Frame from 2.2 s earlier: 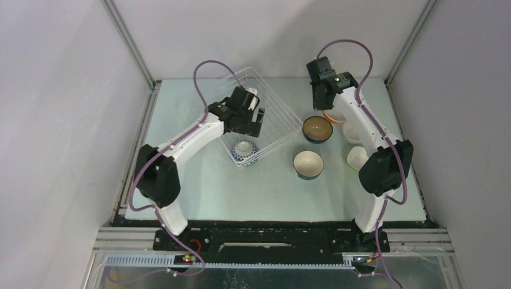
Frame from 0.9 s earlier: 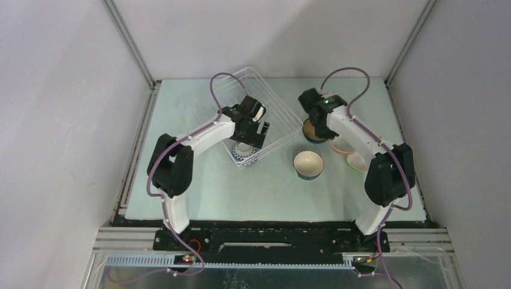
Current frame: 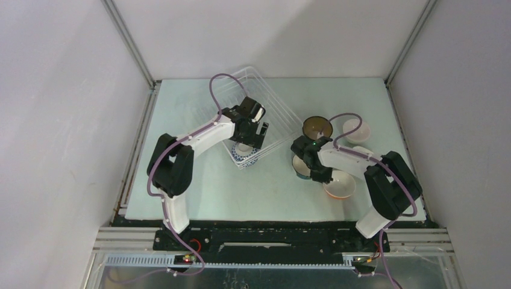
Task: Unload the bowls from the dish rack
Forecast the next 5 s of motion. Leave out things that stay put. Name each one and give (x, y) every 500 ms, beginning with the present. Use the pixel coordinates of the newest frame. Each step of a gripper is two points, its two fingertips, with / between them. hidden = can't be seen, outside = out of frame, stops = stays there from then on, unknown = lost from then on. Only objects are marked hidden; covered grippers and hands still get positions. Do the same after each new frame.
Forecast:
blue patterned bowl with red interior: (244, 152) (244, 152) (244, 152) (249, 150) (254, 147) (255, 147) (249, 140) stops
robot's left gripper: (239, 141)/(258, 147) (237, 143)/(256, 149) (238, 144)/(255, 149) (250, 135)/(266, 134) (243, 124)/(262, 125) (241, 137)/(260, 141) (242, 135)/(257, 136) (233, 132)/(251, 131) (235, 132)/(253, 132) (236, 135)/(254, 134) (233, 138)/(252, 136)
robot's right gripper: (325, 181)/(328, 182) (313, 169)/(336, 173) (301, 148)/(325, 152) (268, 137)/(285, 136) (273, 120)/(287, 122) (276, 122)/(290, 124) (266, 125)/(279, 127) (256, 123)/(272, 126) (254, 127)/(270, 134) (247, 129)/(263, 137) (245, 128)/(260, 137)

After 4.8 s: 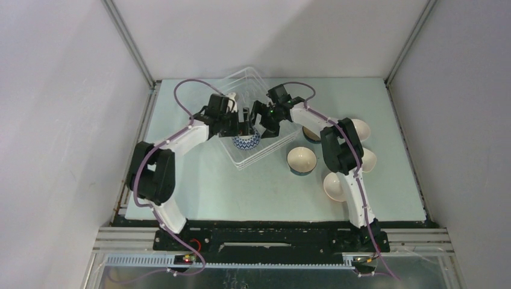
blue patterned bowl with red interior: (247, 139) (246, 135) (247, 131) (250, 128) (255, 126) (265, 128) (314, 103) (337, 119) (359, 137) (381, 156) (385, 158)
robot's left gripper: (235, 134)/(254, 133) (234, 135)/(252, 133) (235, 129)/(251, 128) (238, 128)/(253, 128) (243, 127)/(256, 128) (247, 126)/(259, 127) (242, 121)/(259, 126) (225, 133)/(244, 136) (216, 139)/(236, 141) (215, 141)/(235, 142) (203, 138)/(225, 136)
robot's right gripper: (246, 129)/(261, 137) (244, 126)/(257, 134) (245, 123)/(256, 131) (245, 122)/(254, 129) (249, 113)/(253, 118) (260, 117)/(260, 117) (300, 90)/(300, 90) (378, 139)/(378, 139) (377, 155)/(377, 155) (367, 148)/(376, 154) (360, 122)/(382, 133)

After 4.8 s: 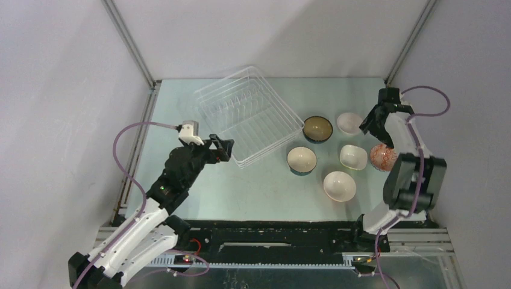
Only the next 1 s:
robot's left gripper: (212, 140)/(232, 140) (179, 141)/(202, 136) (161, 149)/(183, 143)
robot's right gripper: (367, 134)/(386, 146) (350, 142)/(371, 150) (343, 143)/(364, 147)

